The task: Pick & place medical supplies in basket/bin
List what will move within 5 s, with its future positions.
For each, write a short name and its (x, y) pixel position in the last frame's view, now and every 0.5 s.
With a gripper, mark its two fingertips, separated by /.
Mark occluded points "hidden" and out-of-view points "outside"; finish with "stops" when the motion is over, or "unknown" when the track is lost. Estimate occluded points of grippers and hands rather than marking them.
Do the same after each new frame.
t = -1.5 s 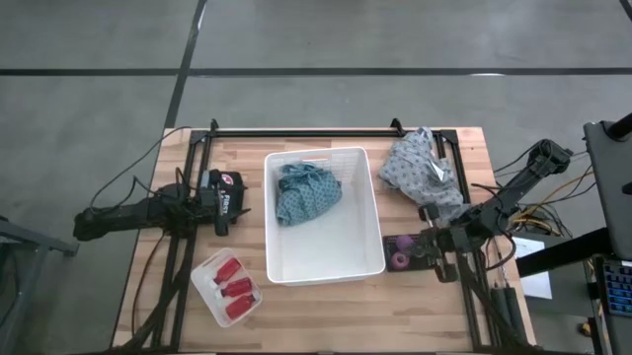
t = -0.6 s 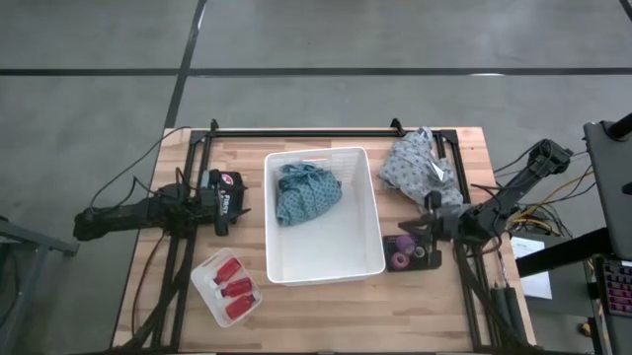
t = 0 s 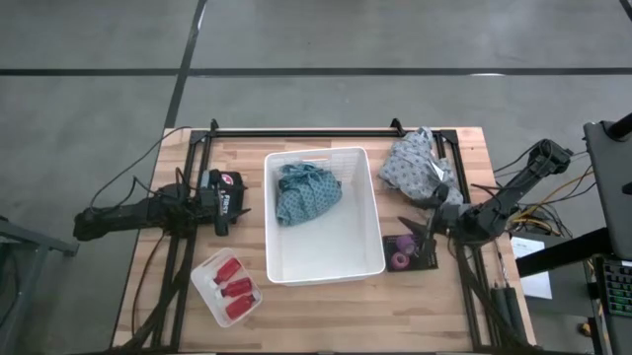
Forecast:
robot's right gripper: (398, 218)/(402, 203) (401, 202)/(416, 181) (399, 202)/(413, 180) (394, 201)/(409, 179) (359, 237)/(361, 208) (355, 201)/(362, 176) (398, 205)/(403, 182) (401, 204)/(413, 186) (403, 201)/(419, 184) (397, 196)/(416, 183) (397, 198)/(415, 183)

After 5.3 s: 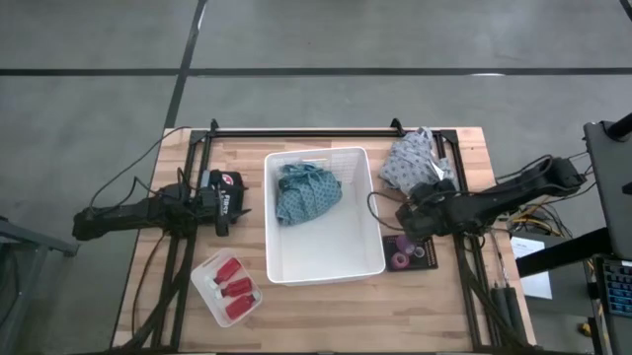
grey patterned gown: (421, 173) (421, 173) (422, 174) (422, 174) (421, 172) (419, 171) (409, 171) (403, 172) (403, 160) (400, 161) (388, 177)
robot's right gripper: (403, 197)/(422, 184) (408, 193)/(428, 183) (403, 192)/(422, 183) (405, 190)/(424, 182) (411, 190)/(419, 186) (416, 188)/(416, 188) (413, 179)/(413, 178) (413, 170)/(414, 169) (423, 162)/(423, 162) (426, 154)/(426, 154) (412, 167)/(412, 166)

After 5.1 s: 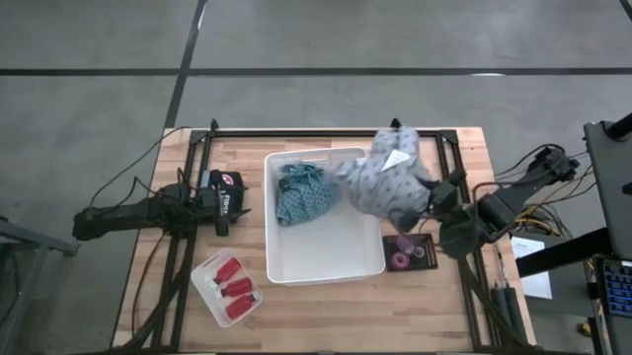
grey patterned gown: (386, 179) (349, 204) (333, 225) (325, 235) (324, 237) (323, 238) (321, 239) (327, 240) (333, 241) stops
robot's right gripper: (407, 171)/(407, 171) (371, 199)/(371, 198) (344, 216)/(344, 216) (332, 227)/(332, 227) (330, 228)/(330, 227) (327, 234)/(330, 224) (327, 238)/(332, 221) (341, 231)/(347, 215) (347, 222)/(353, 206) (354, 221)/(357, 202) (368, 237)/(368, 216)

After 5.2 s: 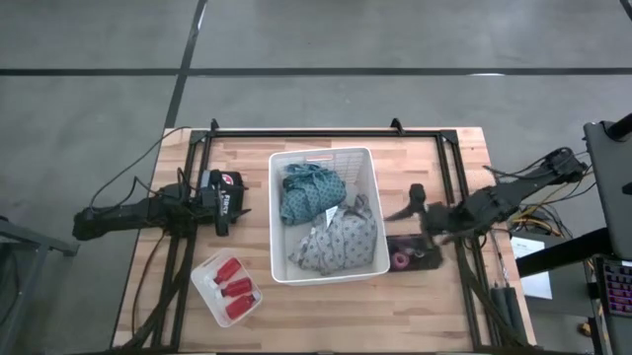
robot's right gripper: (386, 239)/(383, 219) (428, 260)/(416, 242) (433, 248)/(422, 231) (419, 246)/(411, 229) (414, 250)/(406, 233) stops

